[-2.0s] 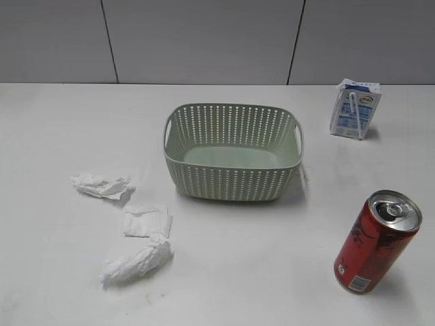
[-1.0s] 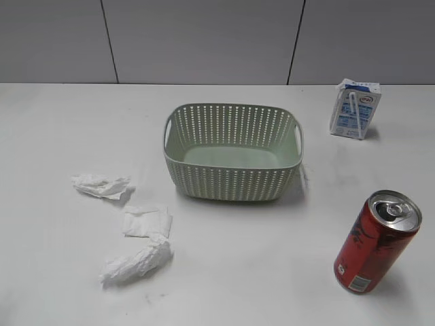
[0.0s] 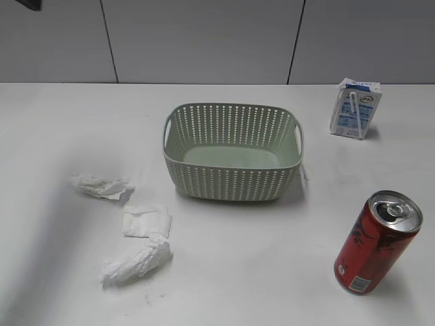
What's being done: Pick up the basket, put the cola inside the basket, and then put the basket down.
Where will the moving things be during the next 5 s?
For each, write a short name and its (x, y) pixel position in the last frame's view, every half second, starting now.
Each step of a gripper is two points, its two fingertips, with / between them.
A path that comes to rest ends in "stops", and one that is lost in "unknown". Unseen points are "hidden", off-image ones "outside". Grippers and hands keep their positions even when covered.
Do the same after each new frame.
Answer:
green perforated basket: (233, 151) (233, 151) (233, 151) (233, 151) (241, 162) (233, 117) (229, 120) (222, 127) (222, 126) stops
robot's left gripper: outside/(38, 4) (122, 71)/(155, 80) (150, 132)/(180, 140) (159, 142)/(177, 146) (183, 153)/(183, 153) (166, 109)/(166, 109) (160, 121)/(160, 121) (156, 121)/(156, 121) (156, 121)/(156, 121) stops
robot's right gripper: outside outside outside outside outside outside outside (376, 182)/(427, 170) (360, 200)/(411, 190) (359, 217)/(411, 208) (361, 232)/(399, 226)

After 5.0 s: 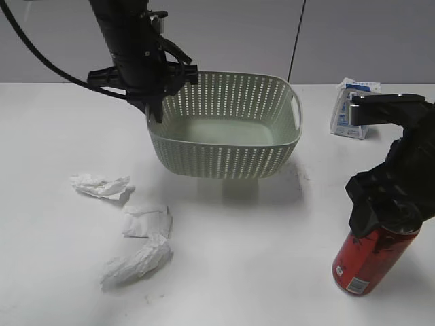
green perforated basket: (224, 124) (227, 119) (230, 119) (237, 126) (243, 132) (242, 135) (237, 132) (224, 124) (222, 141) stops
red cola can: (376, 244) (377, 154) (294, 49) (263, 105) (258, 109) (263, 113) (256, 109) (241, 99) (239, 117) stops
robot's left gripper: (159, 119)/(159, 119) (163, 114)/(163, 114) (166, 115)/(166, 115) (172, 120)/(172, 120) (176, 124)/(176, 124) (174, 126)/(174, 126) (173, 128)/(173, 128) (162, 126)/(162, 126) (165, 141)/(165, 141) (146, 149)/(179, 145) (63, 79)/(103, 74)
robot's right gripper: (361, 232)/(399, 226) (371, 130)/(409, 121) (280, 31)/(313, 24) (249, 95)/(276, 87) (244, 95)/(274, 86) (247, 47)/(282, 38) (360, 24)/(398, 22) outside outside stops

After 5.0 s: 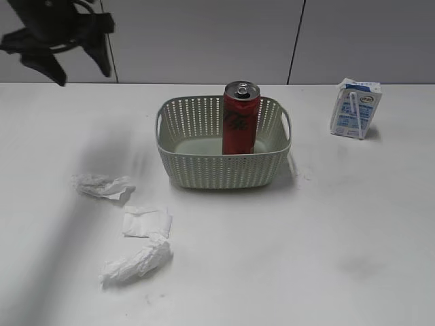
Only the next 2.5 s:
robot's left gripper: (63, 79)/(103, 74) outside outside outside outside outside

